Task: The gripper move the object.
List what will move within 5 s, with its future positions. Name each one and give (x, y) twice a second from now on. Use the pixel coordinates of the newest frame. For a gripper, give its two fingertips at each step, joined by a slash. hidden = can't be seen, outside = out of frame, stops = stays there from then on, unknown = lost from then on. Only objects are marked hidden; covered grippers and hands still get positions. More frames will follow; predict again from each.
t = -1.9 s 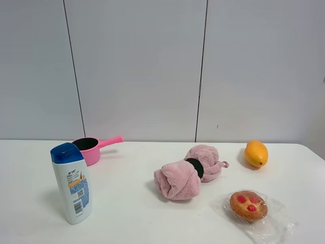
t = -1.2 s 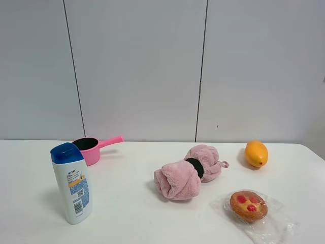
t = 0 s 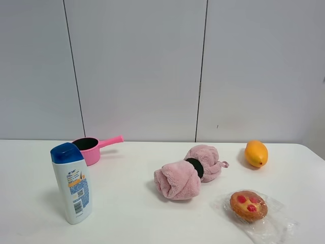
fruit tart in clear plastic wrapper: (253, 212) (253, 212) (253, 212) (253, 212) (253, 212) (253, 212) (253, 212) (254, 212) (255, 212) (255, 211) (262, 205)
black robot gripper: outside outside outside outside (256, 139)/(289, 129) (245, 182)/(275, 169) (235, 201)/(262, 183) (236, 209)/(262, 188) (238, 218)/(263, 194) (236, 220)/(261, 196) (241, 211)/(263, 189)

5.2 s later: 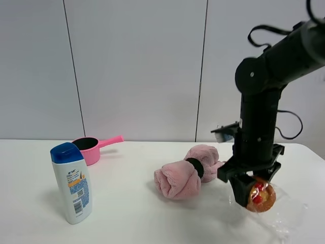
fruit tart in clear plastic wrapper: (265, 201) (230, 164) (194, 126) (162, 103) (144, 122) (137, 129) (140, 144) (142, 154) (143, 158) stops
black robot gripper: (244, 206)/(265, 185) (211, 166)/(234, 149) (179, 125)/(203, 114) (150, 99)/(174, 93) (134, 118)/(155, 115) (126, 125)/(146, 122) (128, 140)/(147, 136) (130, 151)/(149, 147) (123, 155)/(152, 146) (119, 136)/(153, 126) (127, 101)/(162, 92)

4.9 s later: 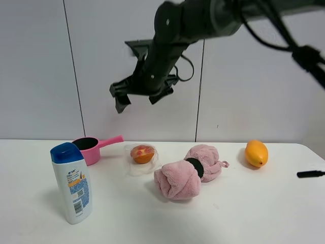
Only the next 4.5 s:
black robot gripper: (120, 113)/(153, 104) (151, 63)/(189, 56) (201, 0)/(242, 6) outside outside outside outside outside outside outside

